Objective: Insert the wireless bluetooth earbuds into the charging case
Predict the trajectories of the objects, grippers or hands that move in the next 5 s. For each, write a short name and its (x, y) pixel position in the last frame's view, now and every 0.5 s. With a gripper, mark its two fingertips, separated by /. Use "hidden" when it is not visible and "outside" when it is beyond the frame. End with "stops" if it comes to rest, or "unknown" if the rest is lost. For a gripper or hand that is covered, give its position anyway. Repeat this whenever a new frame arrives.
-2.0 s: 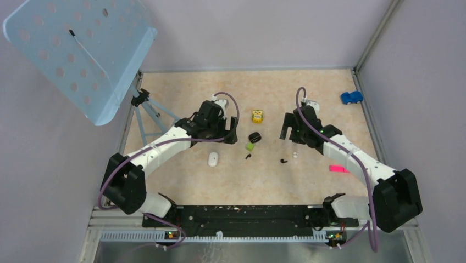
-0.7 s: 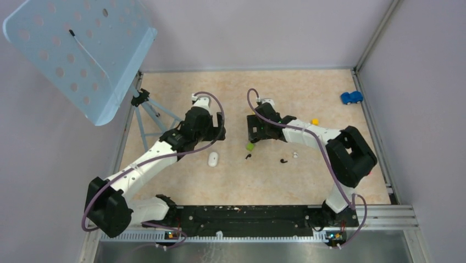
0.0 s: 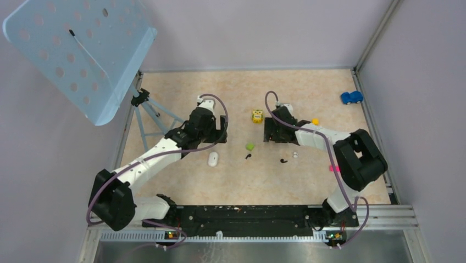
robot's left gripper: (206, 134)/(226, 135) (213, 134)/(232, 136) (220, 136)/(238, 136) (228, 145)/(245, 145) (224, 140)/(241, 137) (230, 133)/(243, 127) (241, 134)/(247, 127) (246, 134)/(250, 129) (250, 136)/(252, 133) (251, 137)/(251, 137) (248, 136)/(249, 135)
robot's right gripper: (266, 139)/(284, 139) (269, 134)/(283, 136) (268, 137)/(278, 137) (267, 138)/(279, 137) (267, 136)/(275, 135) (254, 140)/(261, 137) (251, 136)/(258, 132) (249, 138)/(255, 134) (249, 138)/(255, 134) (246, 139)/(259, 132) (263, 124)/(274, 124)

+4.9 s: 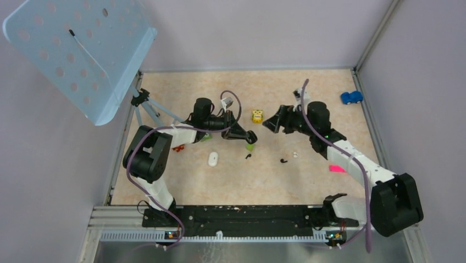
black charging case: (251, 137) (252, 128) (252, 127) (252, 125) (252, 125) (251, 126) (251, 128) (251, 127) (250, 126) stops
robot's left gripper: (248, 136)/(249, 136) (250, 127)/(250, 127) (250, 127)/(250, 126) (250, 125)/(250, 125) (250, 124)/(249, 124) (249, 125)/(249, 125) (249, 126)/(249, 126) (248, 124)/(248, 124) (246, 124)/(245, 125) (244, 125)/(244, 125) (243, 127)/(242, 127)
robot's right gripper: (262, 123)/(274, 122) (255, 129)/(257, 131) (255, 127)/(255, 129) (255, 121)/(254, 124) (255, 119)/(253, 124) (253, 118)/(254, 121) (249, 123)/(253, 124) (251, 121)/(254, 122) (257, 121)/(262, 124) (264, 118)/(269, 118) (259, 122)/(260, 120)

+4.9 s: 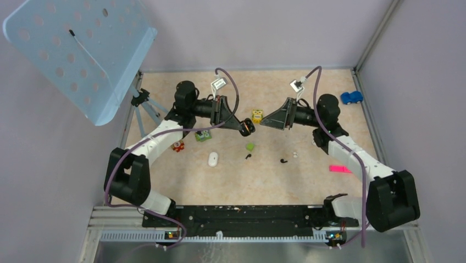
robot's left gripper: (243, 127)/(242, 127) (244, 127)/(243, 127) (244, 127)/(243, 127) (244, 127)/(244, 127) (244, 128)/(244, 128) (244, 128)/(244, 128) (244, 127)/(244, 129) (241, 112)/(242, 114) (248, 112)/(252, 112) (246, 116)/(250, 112) (239, 124)/(243, 118)
robot's right gripper: (260, 121)/(262, 119) (254, 126)/(255, 125) (253, 126)/(253, 125) (251, 131)/(252, 130) (251, 130)/(252, 129) (251, 128)/(251, 128) (255, 127)/(255, 126) (260, 123)/(261, 123) (260, 128)/(261, 127) (261, 133)/(262, 132) (257, 143)/(258, 142)

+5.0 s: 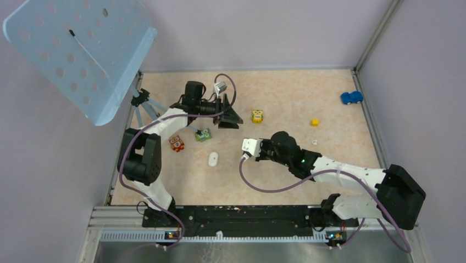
black charging case: hidden (241, 150) (241, 150) (241, 150) (241, 149) (243, 141) (248, 123) (252, 111) stops
robot's left gripper: (239, 126)/(243, 121) (238, 142)/(241, 138) (239, 146)/(242, 142) (242, 145)/(243, 144) (242, 144)/(243, 143) (243, 139)/(244, 137) (247, 116)/(248, 115) (248, 108)/(248, 106) stops
robot's right gripper: (254, 143)/(254, 141) (246, 144)/(246, 143) (244, 144)/(244, 143) (245, 144)/(245, 143) (245, 145)/(246, 141) (248, 145)/(256, 123) (271, 114)/(289, 111) (269, 115)/(274, 118) (258, 114)/(260, 119) (253, 108)/(254, 112) (251, 107)/(252, 110)

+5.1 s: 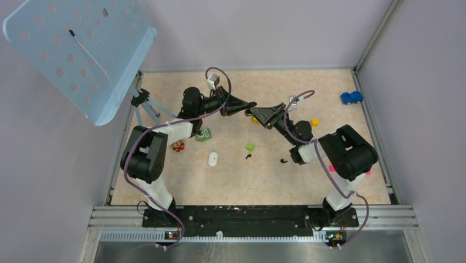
black charging case: (250, 109) (250, 109) (251, 110) (253, 119) (254, 129) (255, 132) (255, 134) (256, 135) (256, 136) (256, 136) (250, 134)
robot's left gripper: (247, 105)/(247, 103) (247, 104)/(247, 102) (247, 105)/(247, 104) (238, 115)/(243, 107) (242, 115)/(254, 117) (246, 119)/(257, 122) (250, 131)/(258, 132) (254, 133)/(260, 134) (256, 135)/(258, 136) (255, 136)/(256, 136) (249, 134)/(250, 134)
robot's right gripper: (251, 108)/(251, 111) (251, 108)/(251, 111) (251, 109)/(251, 111) (253, 119)/(253, 120) (253, 128)/(255, 130) (256, 132)/(259, 133) (257, 134)/(260, 135) (257, 134)/(260, 135) (257, 134)/(260, 135) (257, 135)/(260, 136) (262, 131)/(268, 132)

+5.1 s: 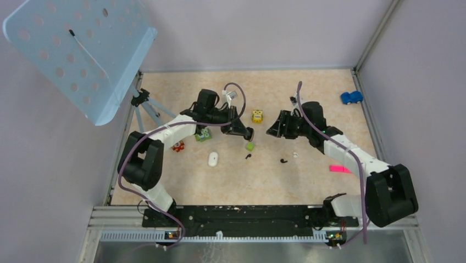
robot's right gripper: (268, 131)/(276, 132) (278, 152)/(288, 151) (279, 158)/(283, 158) (279, 158)/(283, 158) (280, 159)/(284, 159) (281, 161)/(285, 160) (264, 139)/(277, 137) (256, 124)/(263, 127) (254, 127)/(259, 130) (253, 127)/(257, 131) (252, 128)/(255, 131)

